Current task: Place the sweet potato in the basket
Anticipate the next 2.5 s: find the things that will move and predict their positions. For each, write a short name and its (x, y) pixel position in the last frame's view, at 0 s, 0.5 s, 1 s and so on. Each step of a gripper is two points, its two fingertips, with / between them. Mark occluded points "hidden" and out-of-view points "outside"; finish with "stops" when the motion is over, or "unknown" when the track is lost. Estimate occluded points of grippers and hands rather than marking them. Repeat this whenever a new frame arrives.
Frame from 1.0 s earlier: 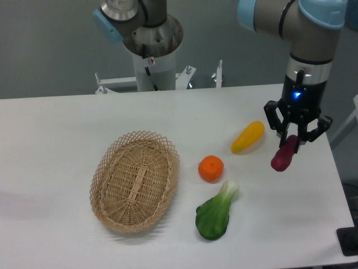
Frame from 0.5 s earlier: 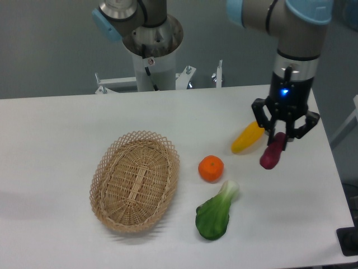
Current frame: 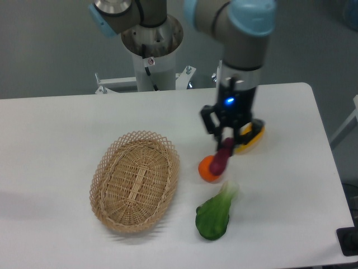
purple sweet potato: (222, 156) (148, 182) (133, 189) (133, 190) (135, 188) (135, 187)
gripper: (229, 152)/(220, 149) (158, 173)/(150, 170) (145, 181)/(139, 177) (152, 187)/(129, 175) (173, 197)/(144, 185) (265, 173)/(230, 162)

